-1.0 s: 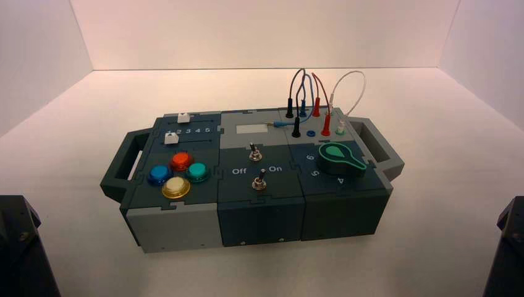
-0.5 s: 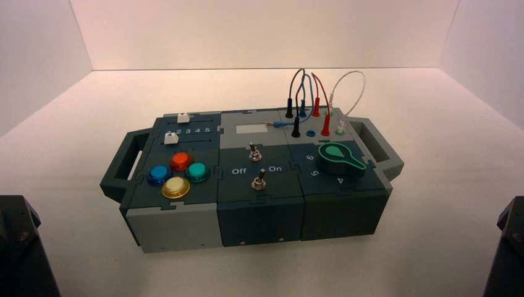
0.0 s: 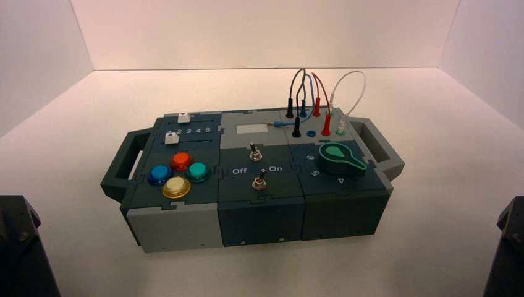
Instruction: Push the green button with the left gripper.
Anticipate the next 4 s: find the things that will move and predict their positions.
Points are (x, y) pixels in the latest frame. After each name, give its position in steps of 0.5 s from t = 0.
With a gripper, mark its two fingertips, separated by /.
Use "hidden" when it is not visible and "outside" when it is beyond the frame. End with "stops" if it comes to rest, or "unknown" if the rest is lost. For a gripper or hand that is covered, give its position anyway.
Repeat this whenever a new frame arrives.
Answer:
robot's left gripper: outside outside (153, 24)/(153, 24) (183, 93)/(184, 93) (190, 130)/(190, 130) (206, 161)/(206, 161) (205, 167)/(205, 167) (208, 171)/(208, 171) (208, 172)/(208, 172)
robot's right gripper: outside outside (363, 12)/(363, 12) (362, 17)/(362, 17) (354, 33)/(354, 33) (355, 34)/(355, 34) (340, 47)/(340, 47) (333, 51)/(333, 51) (334, 50)/(334, 50)

